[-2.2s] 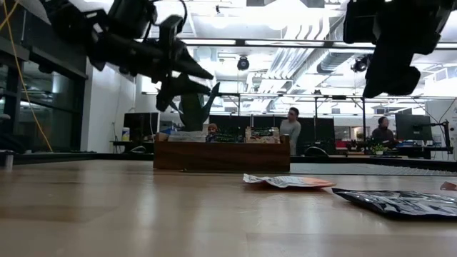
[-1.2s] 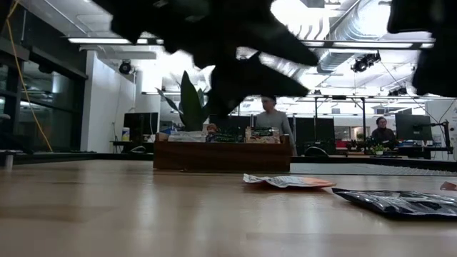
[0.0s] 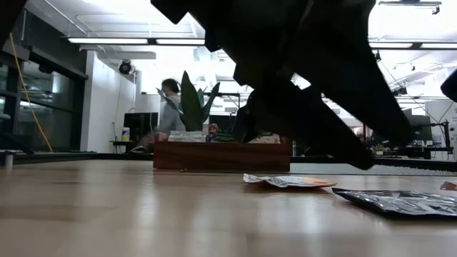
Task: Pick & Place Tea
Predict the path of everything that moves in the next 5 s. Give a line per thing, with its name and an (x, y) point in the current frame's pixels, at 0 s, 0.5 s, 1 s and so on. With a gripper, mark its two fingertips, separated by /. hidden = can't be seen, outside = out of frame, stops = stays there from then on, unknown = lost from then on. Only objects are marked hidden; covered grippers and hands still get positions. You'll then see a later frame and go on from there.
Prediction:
black foil tea packet: (403, 203) (405, 203) (410, 201) (410, 201) (412, 200) (413, 200) (417, 200) (418, 200) (419, 201) (421, 202) (425, 202)
robot's left gripper: (378, 107)/(415, 74) (375, 145)/(410, 123) (363, 207)/(397, 200) (361, 207)/(395, 200) (361, 207)/(395, 200) (361, 206)/(395, 200) (363, 207)/(397, 200) (364, 208)/(399, 201) (372, 205)/(410, 196) (373, 206)/(411, 196) (376, 202)/(414, 192)
robot's right gripper: outside outside outside outside/(437, 180) outside/(435, 195) outside/(443, 230) outside/(456, 224) outside outside/(442, 201) outside outside

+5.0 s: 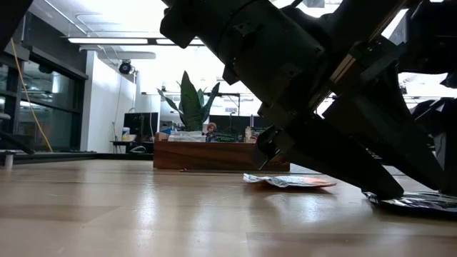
black foil tea packet: (425, 202) (428, 203) (428, 202) (429, 201) (425, 193) (416, 159) (392, 135) (390, 136) (388, 136) (388, 136) (392, 140)
white and orange tea packet: (289, 181) (289, 181) (289, 181) (289, 181) (271, 178) (258, 177) stops
robot's left gripper: (376, 202)/(414, 192) (376, 201)/(414, 191) (382, 196)/(420, 184) (384, 198)/(421, 184) (333, 137)/(354, 125) (300, 116)/(312, 108) (352, 85)/(368, 63) (367, 79)/(386, 57) (335, 99)/(351, 83) (356, 87)/(374, 68) (362, 84)/(381, 65)
robot's right gripper: outside outside outside outside outside (439, 125)/(439, 125) (410, 110)/(410, 110) stops

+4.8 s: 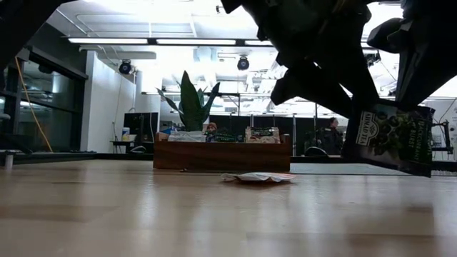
black foil tea packet: (388, 136) (396, 145) (404, 153) (410, 160) hidden hidden hidden hidden hidden hidden hidden
robot's left gripper: (361, 85)/(379, 66) (365, 80)/(377, 69) (373, 71)/(373, 71) (373, 101)/(373, 101) (349, 62)/(349, 62) (345, 4)/(345, 4) outside outside outside outside outside
robot's right gripper: (407, 108)/(407, 108) (407, 108)/(407, 108) (406, 107)/(406, 107) (412, 88)/(405, 90) (451, 65)/(443, 78) (450, 57)/(439, 78) outside/(385, 9) outside outside outside outside

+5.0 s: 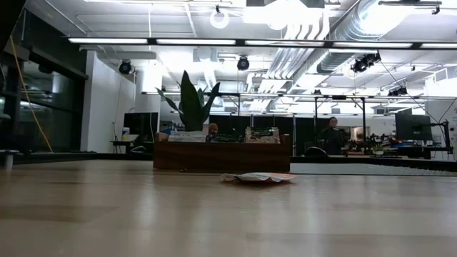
black foil tea packet: hidden hidden hidden (279, 34) (242, 83) (226, 119) (225, 130) (225, 134) (224, 140) stops
robot's left gripper: outside outside outside outside outside (149, 2)/outside (148, 2)/outside (148, 4)/outside (149, 24)/(145, 5) (167, 58)/(166, 39) (186, 78)/(190, 57)
robot's right gripper: outside outside outside (286, 16)/(286, 16) (235, 59)/(235, 59) (223, 108)/(223, 108) (222, 117)/(222, 117) (222, 118)/(224, 120) (227, 93)/(229, 100) (260, 116)/(260, 116) (299, 136)/(299, 136)

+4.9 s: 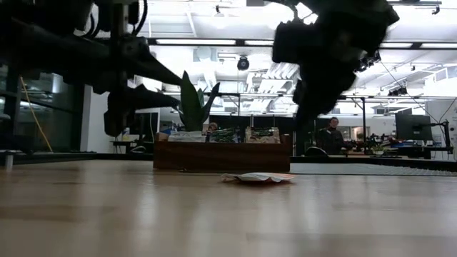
white and orange tea packet: (258, 177) (258, 177) (258, 177) (257, 177) (249, 176) (243, 176) (236, 176) (216, 145) (188, 94) (176, 72) (176, 86)
robot's left gripper: (179, 77)/(182, 56) (246, 85)/(256, 61) (243, 118)/(258, 99) (230, 135)/(246, 115) (206, 157)/(224, 140) (204, 159)/(219, 145) (204, 159)/(205, 159) (192, 113)/(192, 113) (168, 62)/(168, 62) (167, 34)/(167, 34) (175, 68)/(175, 68)
robot's right gripper: (290, 126)/(290, 126) (295, 140)/(295, 140) (282, 149)/(282, 149) (282, 169)/(282, 169) (280, 189)/(280, 189) (271, 183)/(271, 183) (266, 174)/(266, 174) (289, 88)/(289, 88) (392, 116)/(392, 116) (418, 124)/(418, 124) (410, 124)/(410, 124)

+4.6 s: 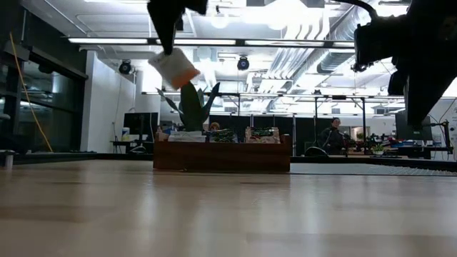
white and orange tea packet: (174, 69) (177, 90) (179, 111) (181, 128) (183, 133) (185, 139) stops
robot's left gripper: (168, 38)/(168, 38) (176, 72)/(176, 72) (181, 90)/(181, 90) (180, 96)/(180, 96) (181, 99)/(180, 99) (184, 99)/(177, 99) (185, 97)/(179, 99) (224, 75)/(225, 68) (311, 39)/(317, 19) (339, 75)/(348, 49) (346, 80)/(356, 53)
robot's right gripper: (417, 124)/(417, 124) (410, 124)/(410, 124) (403, 122)/(403, 122) (400, 121)/(400, 121) (401, 121)/(401, 121) (401, 121)/(401, 121) (406, 121)/(406, 121) (438, 68)/(438, 68) outside outside outside

